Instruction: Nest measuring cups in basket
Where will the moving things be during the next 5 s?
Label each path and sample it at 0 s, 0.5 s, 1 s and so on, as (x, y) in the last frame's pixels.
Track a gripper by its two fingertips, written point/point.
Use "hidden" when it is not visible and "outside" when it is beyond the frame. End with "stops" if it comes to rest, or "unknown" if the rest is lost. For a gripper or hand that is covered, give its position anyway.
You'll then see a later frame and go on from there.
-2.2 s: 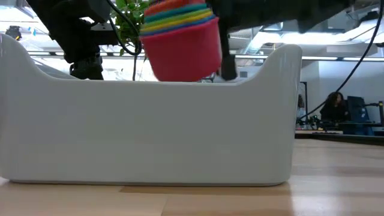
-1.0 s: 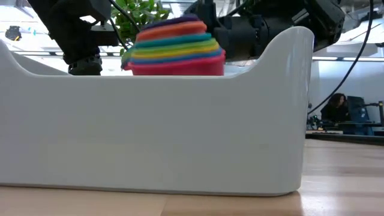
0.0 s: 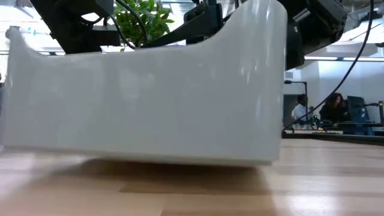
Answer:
stack of colorful measuring cups: (171, 84) (160, 77) (148, 83) (153, 96) (155, 102) stops
white plastic basket: (147, 99) (138, 126) stops
robot's left gripper: (105, 89)/(105, 89) (105, 90)/(105, 90) (106, 90)/(106, 90) (105, 92)/(105, 92) (105, 92)/(105, 92) (109, 93)/(109, 93) (122, 91)/(122, 91) (123, 91)/(123, 91) (141, 83)/(141, 83) (153, 71)/(153, 71) (135, 53)/(135, 53)
robot's right gripper: (141, 47)/(145, 70) (141, 32)/(144, 58) (140, 23)/(145, 63) (138, 7)/(140, 45) outside outside outside outside outside/(257, 9) outside/(212, 2) (210, 9)/(207, 19)

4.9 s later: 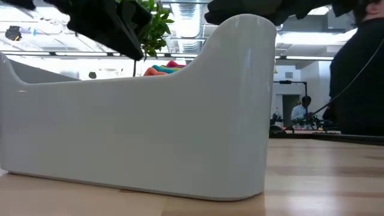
stack of colorful measuring cups: (155, 102) (155, 102) (155, 102) (155, 102) (155, 101) (154, 96) (149, 83) (131, 73) (134, 77) (139, 87) (127, 86)
robot's left gripper: (140, 59)/(140, 59) (121, 23)/(121, 23) (108, 50)/(108, 50) (121, 42)/(121, 42) (183, 107)/(183, 107) (185, 115)/(185, 115) (185, 96)/(185, 96) (202, 70)/(202, 70) (198, 54)/(198, 54) (183, 48)/(183, 48) (102, 56)/(102, 56)
robot's right gripper: (208, 8)/(205, 18) (207, 4)/(205, 12) (187, 41)/(186, 47) (186, 58)/(186, 63) (192, 74)/(192, 77) (200, 79)/(199, 83) (209, 78)/(207, 83) (214, 55)/(211, 65) (211, 68)/(208, 76) (215, 71)/(212, 79) (197, 60)/(195, 66)

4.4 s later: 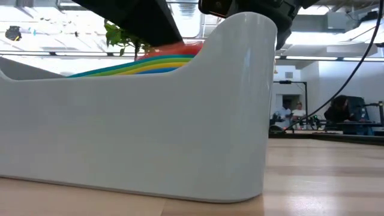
stack of colorful measuring cups: (141, 87) (129, 86) (117, 85) (111, 89) (111, 89) (111, 89) (111, 90) (114, 92) (118, 95) (122, 99) (125, 101)
robot's left gripper: (181, 52)/(181, 52) (126, 39)/(126, 39) (18, 48)/(18, 48) outside (57, 65)/(57, 65) (82, 74)/(82, 74) (85, 77)/(85, 77) (87, 78)/(87, 78) (86, 79)/(86, 79) (86, 79)/(86, 79) (69, 94)/(69, 94)
robot's right gripper: (214, 71)/(211, 79) (196, 50)/(194, 57) (186, 92)/(185, 96) (170, 66)/(170, 69) (222, 56)/(222, 56) (201, 57)/(201, 59) (171, 65)/(172, 69) (164, 85)/(167, 89) (150, 100)/(153, 102) (131, 88)/(134, 92) (108, 40)/(113, 49)

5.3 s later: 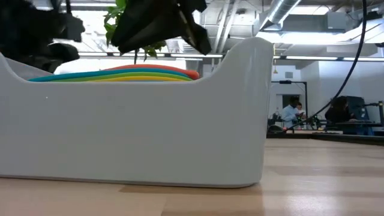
stack of colorful measuring cups: (125, 101) (125, 101) (125, 101) (125, 101) (125, 101) (125, 101) (127, 101) (134, 102) (141, 105) (145, 106) (150, 107)
white plastic basket: (129, 122) (129, 122) (129, 122) (129, 122) (129, 122) (129, 122) (131, 121) (135, 117) (138, 114) (143, 118) (150, 123)
robot's left gripper: (48, 116)/(48, 116) (20, 86)/(20, 86) (24, 80)/(24, 80) (27, 82)/(27, 82) (24, 89)/(24, 89) (17, 79)/(17, 79) (20, 116)/(20, 116) (50, 110)/(50, 110) (48, 110)/(48, 110) (65, 107)/(65, 107) (62, 107)/(62, 107)
robot's right gripper: (113, 43)/(121, 50) (110, 40)/(118, 48) (124, 49)/(130, 54) (100, 86)/(113, 95) (94, 83)/(118, 99) (93, 82)/(118, 98) (97, 85)/(119, 100) (90, 108)/(115, 121) (89, 105)/(112, 118) (87, 106)/(105, 116) (90, 107)/(95, 110)

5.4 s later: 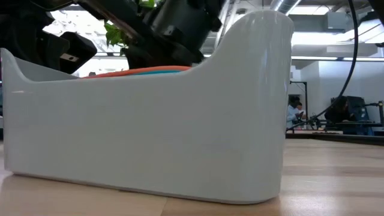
stack of colorful measuring cups: (150, 106) (147, 106) hidden (153, 109) (153, 109) (153, 109) (153, 109) (153, 109) (142, 109) (131, 108) (125, 108)
white plastic basket: (149, 124) (152, 117) (159, 113) (160, 123) (160, 123) (160, 123) (160, 123) (160, 123) (147, 123) (134, 123) (125, 123)
robot's left gripper: (61, 108)/(61, 108) (60, 110)/(60, 110) (65, 106)/(65, 106) (60, 119)/(60, 119) (63, 127)/(63, 127) (111, 72)/(111, 72) (161, 55)/(161, 55) (158, 57)/(158, 57) (147, 97)/(147, 97) (92, 119)/(92, 119) (67, 108)/(67, 108)
robot's right gripper: (121, 121)/(126, 123) (115, 117)/(134, 125) (101, 110)/(124, 122) (97, 66)/(112, 79) (270, 64)/(270, 68) (324, 89)/(323, 85) (358, 120)/(359, 118) (361, 143)/(360, 142) (369, 144)/(367, 143) (369, 144)/(367, 143) (372, 146)/(369, 144)

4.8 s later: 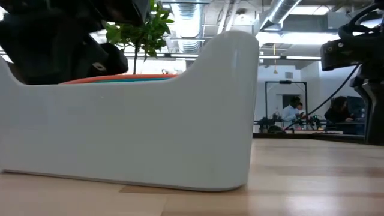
stack of colorful measuring cups: (125, 108) (125, 108) (125, 108) (123, 108) (114, 108) (108, 108) (112, 108) (118, 108) (125, 108) (130, 109) (135, 109)
white plastic basket: (126, 123) (123, 123) (121, 123) (118, 122) (111, 122) (107, 121) (105, 122) (104, 122) (109, 122) (112, 122) (114, 122)
robot's left gripper: (60, 121)/(60, 121) (102, 108)/(102, 108) (107, 114)/(92, 116) (107, 124)/(79, 126) (104, 136)/(73, 138) (106, 136)/(74, 138) (99, 141)/(65, 143) (110, 149)/(83, 151) (112, 153)/(86, 155) (124, 149)/(97, 153) (121, 152)/(80, 156)
robot's right gripper: (372, 146)/(370, 144) (372, 146)/(370, 144) (371, 146)/(369, 144) (368, 145)/(365, 144) (367, 145)/(364, 144) (366, 145)/(364, 144) (365, 145)/(363, 144) (364, 145)/(362, 144) (364, 145)/(361, 144) (368, 146)/(366, 145) (368, 146)/(366, 145)

